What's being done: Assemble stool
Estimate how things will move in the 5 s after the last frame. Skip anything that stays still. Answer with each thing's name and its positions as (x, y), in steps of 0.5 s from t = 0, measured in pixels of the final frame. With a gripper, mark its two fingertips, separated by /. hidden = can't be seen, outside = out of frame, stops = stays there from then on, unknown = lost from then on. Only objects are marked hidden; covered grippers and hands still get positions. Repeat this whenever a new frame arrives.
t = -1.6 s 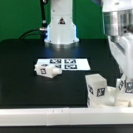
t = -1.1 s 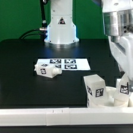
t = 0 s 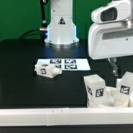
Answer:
white tagged stool leg: (124, 88) (124, 88) (124, 88) (124, 88) (123, 89) (121, 89) (119, 89) (119, 88) (119, 88) stops
gripper: (121, 74)/outside (121, 77)/outside (122, 88)/outside (122, 86)/(132, 81) (117, 84)/(132, 84) (115, 83)/(129, 86) (116, 83)/(126, 87) (123, 83)/(121, 88) (123, 79)/(124, 86) (121, 69)/outside (113, 67)/outside

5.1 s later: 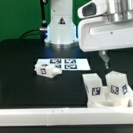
white tagged stool leg: (94, 89) (94, 89) (94, 89) (94, 89) (94, 89) (95, 89) (95, 89) (95, 88) (93, 87) (90, 86) (90, 86)
white tagged stool leg: (118, 89) (118, 89) (118, 89) (118, 89) (120, 89) (121, 89) (123, 90) (124, 91) (123, 91) (121, 91) (121, 91)
gripper: (113, 67)/outside (111, 72)/outside (113, 76)/outside (112, 86)/(130, 79) (115, 84)/(127, 81) (114, 82)/(129, 84) (116, 81)/(129, 84) (121, 81)/(126, 86) (126, 83)/(122, 88) (123, 75)/(129, 82) (119, 71)/outside

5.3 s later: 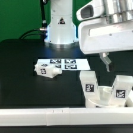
white tagged stool leg: (90, 86) (90, 86) (90, 86) (90, 86) (90, 86) (90, 85) (91, 83) (97, 80) (104, 80) stops
white tagged stool leg: (121, 91) (121, 91) (121, 91) (121, 91) (121, 91) (119, 90) (117, 91) (107, 91) (99, 90) (96, 91) (96, 91)
round white stool seat: (106, 101) (106, 101) (106, 101) (106, 101) (105, 100) (106, 100) (107, 99) (108, 100) (108, 101) stops
gripper: (115, 71)/outside (112, 74)/outside (116, 77)/outside (120, 84)/(130, 76) (116, 92)/(118, 82) (113, 88)/(120, 84) (108, 87)/(121, 86) (100, 85)/(114, 88) (97, 84)/(107, 89) (88, 78)/(105, 86) (80, 65)/(98, 71)

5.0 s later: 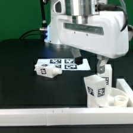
white tagged stool leg: (48, 70) (48, 70) (48, 70) (48, 70) (48, 70) (48, 70) (48, 70) (48, 70) (46, 70) (51, 71) (51, 72)
gripper: (80, 65)/(98, 71) (68, 60)/(88, 64) (64, 59)/(85, 62) (58, 57)/(66, 63) (61, 59)/(65, 65) (54, 61)/(55, 67) (51, 61)/(49, 67) (51, 63)/(48, 69) (52, 65)/(50, 69) (53, 66)/(54, 69) (53, 66)/(59, 68)

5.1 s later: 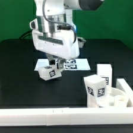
white tagged stool leg: (51, 72) (46, 73) (46, 73) (47, 74) (47, 74) (47, 74) (47, 74) (48, 57) (56, 50) (76, 36) (98, 38)
gripper: (53, 66)/(59, 68) (45, 67)/(54, 68) (43, 65)/(60, 66) (36, 69)/(54, 70) (34, 68)/(52, 70) (37, 73)/(54, 77) (41, 74)/(52, 77) (43, 58)/(53, 59) (51, 50)/(62, 50) (69, 38)/(82, 37) (96, 38)/(112, 37)

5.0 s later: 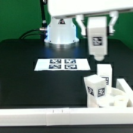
white tagged stool leg: (105, 80) (105, 80) (105, 80) (105, 80) (104, 80) (102, 80) (101, 79) stops
white tagged stool leg: (96, 91) (96, 91) (96, 91) (96, 91) (96, 91) (95, 90) (95, 90) (95, 90) (95, 90) (95, 90) (94, 89)
white tagged stool leg: (98, 38) (113, 48) (121, 61) (127, 71) (125, 78) (123, 82) (122, 83) (121, 82) stops
round white stool seat: (108, 101) (108, 101) (108, 101) (108, 101) (107, 101) (106, 100) (105, 100) stops
gripper: (96, 38)/(112, 37) (106, 47)/(122, 45) (113, 57)/(128, 58) (121, 68)/outside (118, 74)/(132, 74) (117, 79)/(131, 80) (117, 80)/(131, 81) (107, 74)/outside (106, 72)/outside (108, 74)/outside (109, 77)/outside

